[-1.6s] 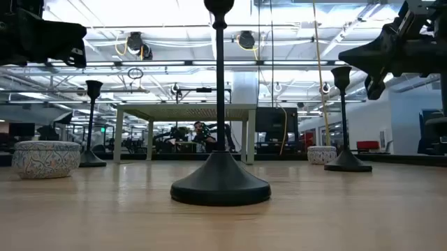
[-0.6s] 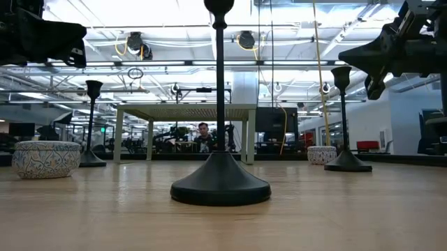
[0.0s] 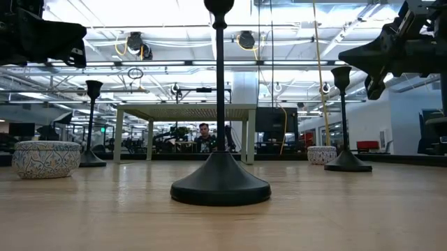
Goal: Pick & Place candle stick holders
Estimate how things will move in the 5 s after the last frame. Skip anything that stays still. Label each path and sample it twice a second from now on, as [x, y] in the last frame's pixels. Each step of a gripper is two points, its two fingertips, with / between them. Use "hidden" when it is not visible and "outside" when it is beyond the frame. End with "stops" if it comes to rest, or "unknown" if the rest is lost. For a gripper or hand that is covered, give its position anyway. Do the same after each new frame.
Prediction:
robot's left gripper: [83, 31]/[80, 29] [83, 31]/[80, 29] [83, 31]/[80, 29] [83, 31]/[80, 29] [83, 31]/[80, 29] [83, 31]/[80, 29] [83, 31]/[80, 29] [83, 31]/[80, 29] [84, 31]/[81, 30] [86, 30]/[82, 28] [93, 26]/[91, 25]
robot's right gripper: [339, 71]/[339, 71] [339, 71]/[339, 71] [339, 71]/[339, 71] [339, 71]/[339, 71] [339, 71]/[339, 71] [339, 71]/[339, 71] [339, 71]/[339, 71] [339, 60]/[339, 60] [339, 57]/[339, 57] [347, 55]/[337, 65] [346, 69]/[328, 84]

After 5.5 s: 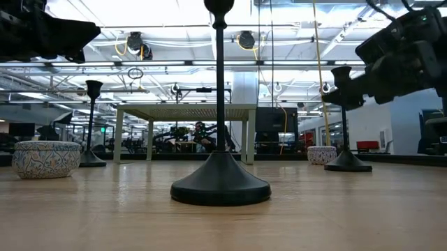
black candlestick holder: [345, 120] [345, 120] [330, 100] [295, 37] [251, 44] [230, 77] [232, 84] stops
robot's left gripper: [99, 29]/[94, 26] [99, 29]/[94, 26] [99, 30]/[94, 26] [99, 28]/[94, 24] [98, 21]/[93, 17] [98, 22]/[93, 18] [98, 23]/[93, 19] [98, 23]/[93, 19] [99, 27]/[93, 23] [100, 30]/[92, 24] [114, 39]/[106, 31]
robot's right gripper: [349, 107]/[332, 115] [339, 132]/[337, 133] [319, 104]/[319, 104] [282, 27]/[282, 27] [241, 46]/[241, 46] [224, 79]/[225, 80] [227, 87]/[227, 87] [229, 91]/[231, 92] [227, 90]/[233, 92] [226, 93]/[234, 95] [227, 95]/[235, 97]

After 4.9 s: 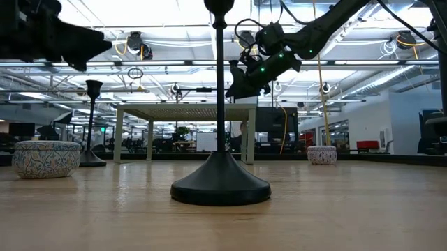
black candlestick holder: [91, 124] [91, 124] [91, 124] [91, 124] [91, 124] [91, 124] [91, 124] [91, 124] [96, 121] [131, 62] [180, 38]
robot's left gripper: [112, 44]/[103, 36] [125, 36]/[119, 31] [113, 45]/[113, 43] [96, 69]/[97, 66] [88, 88]/[92, 85] [86, 104]/[96, 103] [88, 116]/[101, 118] [93, 125]/[98, 126] [100, 120]/[100, 121] [138, 66]/[138, 66] [184, 38]/[185, 37]
robot's right gripper: [227, 95]/[235, 97] [235, 88]/[243, 90] [243, 84]/[250, 86] [240, 84]/[246, 86] stops

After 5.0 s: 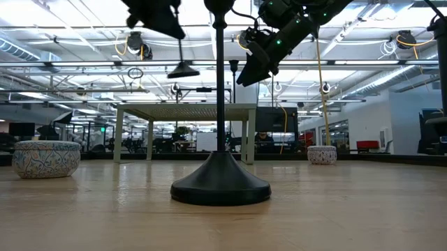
black candlestick holder: [180, 38] [190, 50] [191, 67] [191, 82] [191, 83] [193, 85] stops
black candlestick holder: [221, 102] [221, 102] [221, 102] [221, 102] [221, 102] [221, 102] [221, 102] [221, 102] [221, 102] [217, 95] [207, 78]
robot's left gripper: [184, 38]/[185, 37] [194, 49]/[194, 48] [195, 74]/[195, 74] [193, 85]/[194, 84] [193, 85]/[194, 85] [190, 86]/[194, 86] [189, 88]/[193, 87] [187, 71]/[191, 70] [167, 35]/[169, 32] [153, 12]/[152, 6] [159, 22]/[155, 16]
robot's right gripper: [237, 82]/[243, 85] [236, 81]/[242, 83] [235, 79]/[241, 81] [235, 79]/[241, 82] [241, 93]/[246, 95] [237, 92]/[239, 92] [258, 82]/[243, 93] [279, 46]/[253, 67] [270, 35]/[230, 67] [221, 25]/[187, 55] [191, 19]/[186, 24]

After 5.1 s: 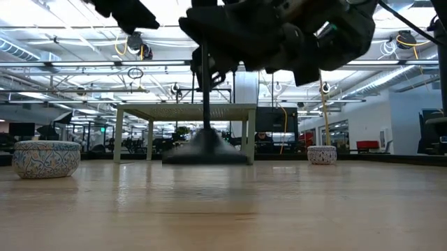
black candlestick holder: [205, 75] [193, 47] [192, 49] [195, 53] [196, 56] [193, 60] [177, 41] [158, 40] [157, 56] [156, 73] [156, 86]
robot's left gripper: [159, 27]/[154, 21] [155, 44]/[148, 37] [180, 56]/[178, 51] [203, 55]/[202, 50] [204, 57]/[204, 56] [204, 66]/[204, 65] [183, 33]/[183, 33] [162, 43]/[162, 42] [159, 73]/[160, 73] [160, 85]/[161, 85] [157, 85]/[163, 84]
robot's right gripper: [188, 17]/[185, 20] [181, 14]/[181, 16] [181, 26]/[182, 27] [181, 30]/[182, 32] [182, 31]/[182, 33] [189, 58]/[194, 63] [220, 65]/[230, 65] [235, 67]/[243, 68] [233, 63]/[242, 64] [230, 63]/[238, 65] [229, 62]/[235, 65]

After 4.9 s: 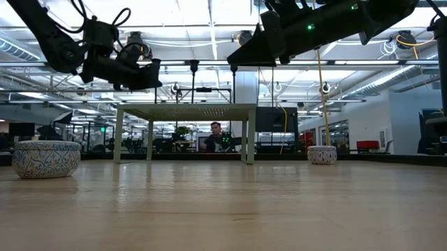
patterned ceramic bowl: [322, 155] [322, 155] [322, 155] [322, 155] [322, 155] [321, 153] [321, 153] [319, 147] [318, 142] [306, 111] [251, 64]
robot's left gripper: [158, 84]/[163, 84] [156, 90]/[164, 88] [149, 75]/[157, 72] [160, 67]/[163, 59] [161, 69]/[163, 61] [165, 58]/[165, 49] [166, 54]/[166, 43] [164, 61]/[164, 51] stops
robot's right gripper: [229, 62]/[235, 64] [228, 63]/[237, 66] [250, 91]/[265, 86] [287, 118]/[305, 115] [302, 138]/[321, 139] [304, 146]/[321, 147] [307, 151]/[324, 149] [309, 154]/[325, 153] [310, 154]/[326, 154] [291, 101]/[304, 107] [238, 61]/[250, 67]

